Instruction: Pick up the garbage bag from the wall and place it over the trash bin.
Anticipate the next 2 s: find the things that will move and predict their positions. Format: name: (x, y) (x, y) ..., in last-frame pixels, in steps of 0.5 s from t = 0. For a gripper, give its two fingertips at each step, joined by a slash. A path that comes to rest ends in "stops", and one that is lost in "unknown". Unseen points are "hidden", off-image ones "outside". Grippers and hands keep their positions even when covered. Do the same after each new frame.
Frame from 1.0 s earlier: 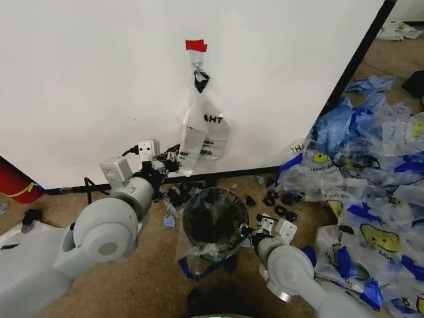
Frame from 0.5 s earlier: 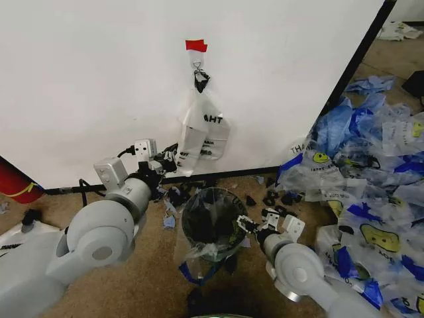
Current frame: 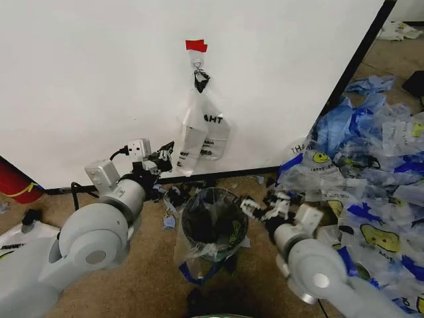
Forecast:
robot's left gripper: (172, 143)/(172, 143) (166, 138)/(173, 137) (155, 142)/(177, 142) (151, 142)/(178, 141) (154, 149)/(181, 149)
robot's right gripper: (268, 202)/(245, 192) (349, 124)/(318, 119) (400, 139)/(358, 142) (385, 165)/(347, 165) (369, 173)/(333, 172)

